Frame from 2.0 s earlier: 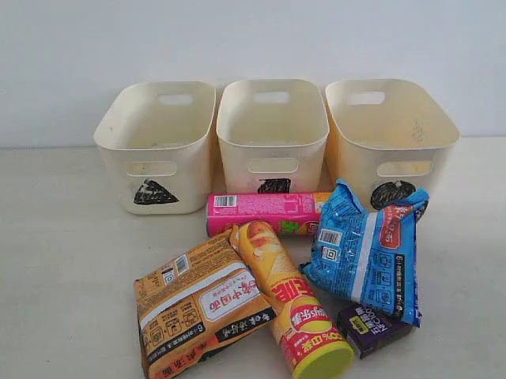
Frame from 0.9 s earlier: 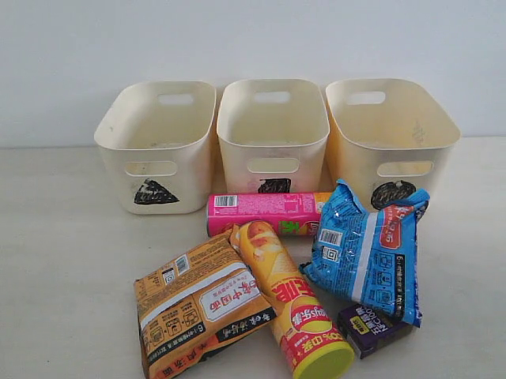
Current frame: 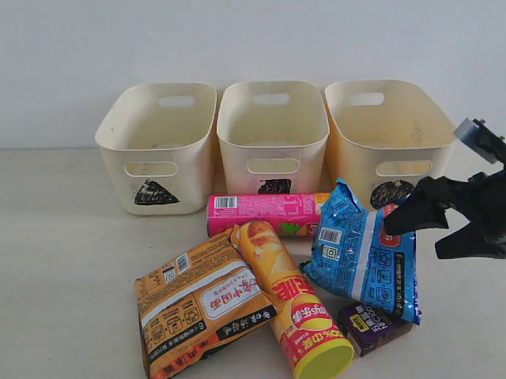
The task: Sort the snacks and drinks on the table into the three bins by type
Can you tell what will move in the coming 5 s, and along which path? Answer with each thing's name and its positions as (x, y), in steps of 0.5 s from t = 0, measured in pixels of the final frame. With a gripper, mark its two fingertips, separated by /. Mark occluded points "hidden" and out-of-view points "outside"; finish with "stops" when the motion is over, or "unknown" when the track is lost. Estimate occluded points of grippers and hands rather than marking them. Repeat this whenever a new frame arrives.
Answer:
blue noodle bag: (365, 253) (360, 249) (365, 202) (378, 102) (405, 64) (395, 99) (391, 133) stops
robot's right gripper: (387, 230)/(435, 251) (353, 241)/(374, 250) (362, 223)/(373, 227) (373, 92)/(384, 97) (409, 50)/(423, 53) (378, 84)/(412, 91) (393, 56)/(398, 56) (455, 75)/(455, 75) (445, 136)/(445, 136) (308, 216)/(308, 216) (235, 375)/(223, 302)

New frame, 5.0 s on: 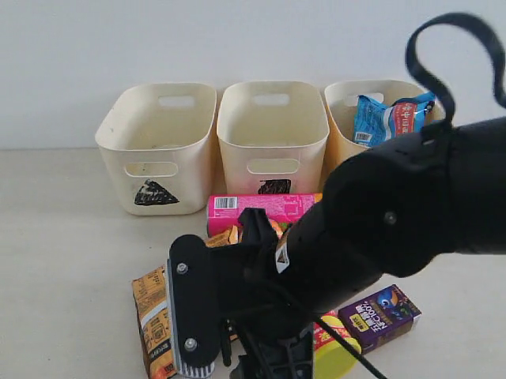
blue noodle bag: (391, 133) (391, 133) (391, 133) (391, 133) (391, 133) (391, 133) (391, 133) (391, 133) (393, 134) (396, 136) (400, 138)
orange noodle bag: (201, 304) (201, 304) (201, 304) (196, 305) (181, 299) (176, 238) (245, 136) (334, 84) (363, 84) (358, 104) (354, 124)
yellow chip can: (297, 298) (297, 298) (297, 298) (303, 298) (301, 300) (284, 306) (257, 312) (254, 313) (259, 311) (264, 309) (269, 307)
robot's right gripper: (235, 375)/(223, 302) (232, 366)/(200, 276) (230, 359)/(184, 283) (225, 334)/(184, 264) (210, 315)/(195, 290) (184, 227)/(179, 206) (256, 139)/(258, 117) (373, 76)/(385, 64) (364, 96)/(376, 91) (363, 102)/(399, 102) (413, 64)/(414, 63)

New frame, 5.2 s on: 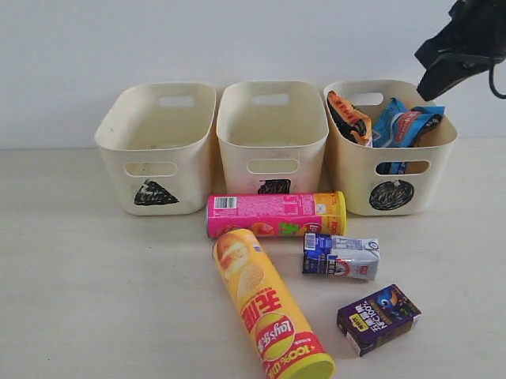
purple juice box: (379, 320) (379, 320) (379, 320) (379, 320) (377, 318) (379, 306) (370, 249) (330, 138) (290, 73) (279, 130) (259, 154)
yellow chip can: (271, 306) (275, 306) (279, 305) stops
robot's right gripper: (424, 95)/(424, 95) (392, 273)/(392, 272) (417, 350)/(385, 291) (397, 336)/(365, 281) (390, 346)/(361, 294) (388, 332)/(368, 302) (381, 257)/(375, 223) (322, 116)/(343, 93) (277, 87)/(298, 72) (262, 119)/(284, 103) (261, 119)/(294, 95)

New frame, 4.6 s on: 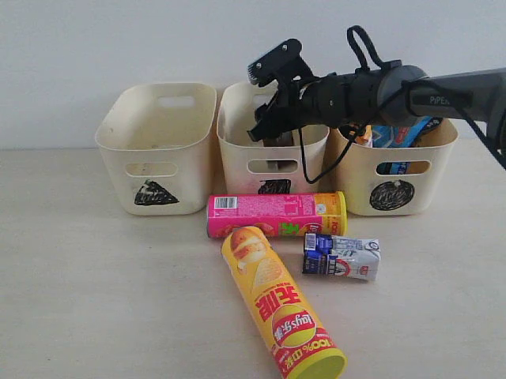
purple juice box: (277, 144) (254, 156) stops
blue and white milk carton: (342, 257) (342, 257) (342, 257) (342, 257) (342, 257) (342, 257) (342, 253) (367, 260) (333, 138) (299, 87) (295, 136)
robot's right gripper: (258, 120)/(287, 99) (266, 116)/(297, 94) (341, 132)/(341, 132) (380, 220)/(380, 220) (352, 267)/(356, 223) (348, 279)/(351, 235) (356, 279)/(356, 255) (384, 285)/(381, 260) (339, 170)/(353, 148) (296, 112)/(317, 97) (270, 124)/(302, 102)

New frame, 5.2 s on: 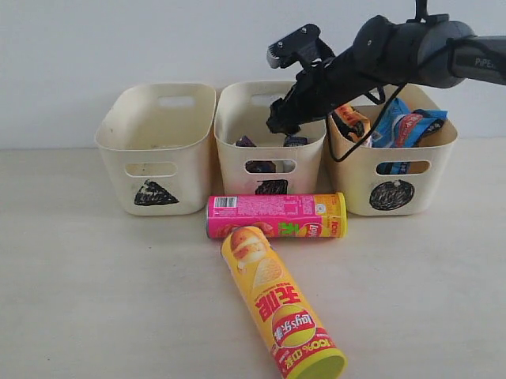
robot's right gripper: (272, 128)/(299, 110) (375, 138)/(375, 138) outside outside outside outside outside outside outside outside outside

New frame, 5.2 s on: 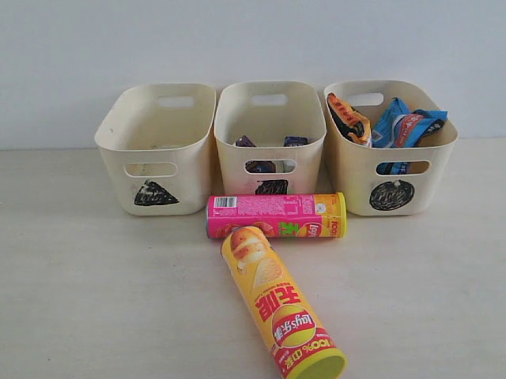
yellow chip can: (282, 304) (282, 304) (282, 304) (282, 304) (282, 304) (280, 305) (253, 313) (227, 303) (175, 198) (142, 118) (140, 96)
robot's left gripper: outside outside (6, 188)/(9, 189) (139, 255)/(142, 256) (210, 235)/(274, 245) (232, 273)/(303, 275) (237, 297)/(287, 299) (221, 315)/(272, 328) (175, 174)/(223, 181) (107, 43)/(149, 47) (133, 89)/(172, 93)

